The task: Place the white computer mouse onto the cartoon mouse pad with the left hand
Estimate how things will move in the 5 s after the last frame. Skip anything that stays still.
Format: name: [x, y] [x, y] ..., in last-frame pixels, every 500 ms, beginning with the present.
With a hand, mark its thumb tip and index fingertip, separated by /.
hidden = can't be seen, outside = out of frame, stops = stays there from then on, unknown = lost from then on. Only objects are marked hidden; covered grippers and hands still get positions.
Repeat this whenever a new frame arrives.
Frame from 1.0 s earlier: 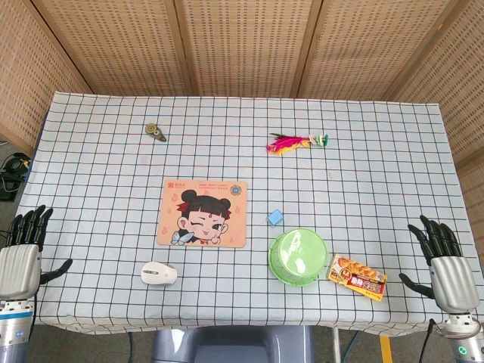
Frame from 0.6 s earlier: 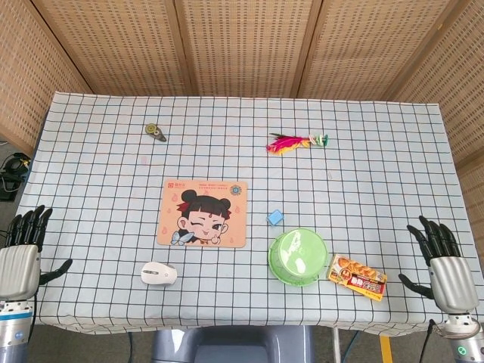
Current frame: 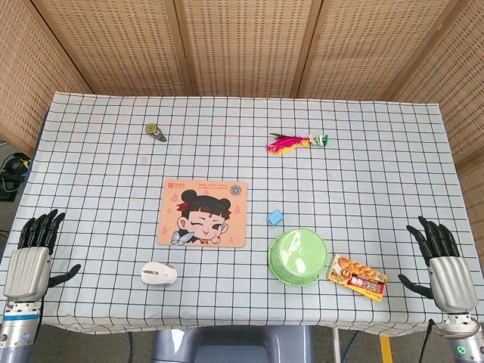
white computer mouse: [159, 274] [159, 274] [159, 274] [159, 274] [160, 272] [161, 268] [162, 265] [163, 264] stops
left robot hand: [79, 266]/[64, 214] [102, 273]/[98, 222] [138, 278]/[144, 228] [144, 285]/[153, 237] [149, 283]/[160, 236] [150, 273]/[161, 228] [149, 267]/[160, 225] [149, 269]/[164, 231] [153, 274]/[177, 242] [153, 276]/[176, 249] [157, 274]/[178, 248]
right robot hand: [399, 275]/[407, 226] [399, 275]/[408, 226] [402, 275]/[414, 225] [403, 275]/[414, 225] [403, 275]/[415, 225] [403, 275]/[414, 226] [403, 275]/[414, 226] [404, 274]/[416, 224] stops

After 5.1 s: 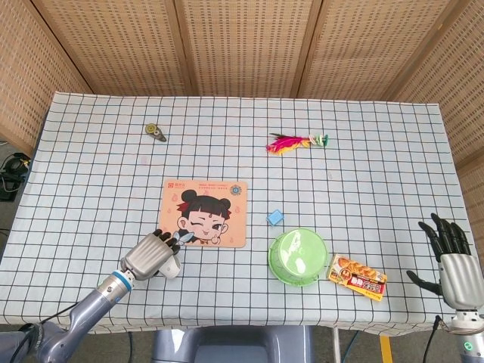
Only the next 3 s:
white computer mouse: [166, 262] [177, 241] [192, 217] [200, 216] [201, 218] [209, 217] [210, 216]
left robot hand: [157, 273]/[178, 248] [169, 251]/[192, 232] [185, 228]/[210, 214] [192, 228]/[217, 213] [192, 228]/[222, 215] [196, 221]/[220, 208] [168, 240]/[188, 212]
right robot hand: [408, 271]/[419, 222] [416, 268]/[431, 219] [427, 264]/[446, 216] [432, 262]/[453, 214] [431, 262]/[452, 214] [427, 264]/[446, 215] [418, 267]/[432, 219]

